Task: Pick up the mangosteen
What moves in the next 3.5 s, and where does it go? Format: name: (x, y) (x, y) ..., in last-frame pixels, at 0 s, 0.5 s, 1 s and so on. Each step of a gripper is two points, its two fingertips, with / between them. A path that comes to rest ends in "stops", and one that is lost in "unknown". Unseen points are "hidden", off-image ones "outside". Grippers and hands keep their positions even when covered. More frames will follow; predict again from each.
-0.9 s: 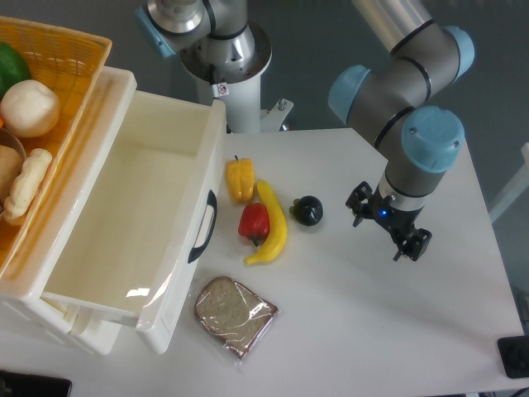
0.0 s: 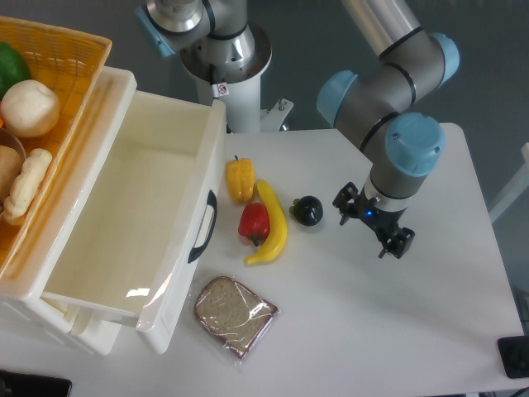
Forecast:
dark round mangosteen: (307, 211) (307, 211) (307, 211) (307, 211) (307, 211) (307, 212) (319, 218) (330, 222)
gripper: (383, 254)/(347, 224) (358, 239)/(324, 210) (342, 221)/(311, 192) (332, 219)/(302, 190) (325, 224)/(297, 195) (321, 224)/(298, 200) (317, 219)/(311, 213) (349, 229)/(345, 225)

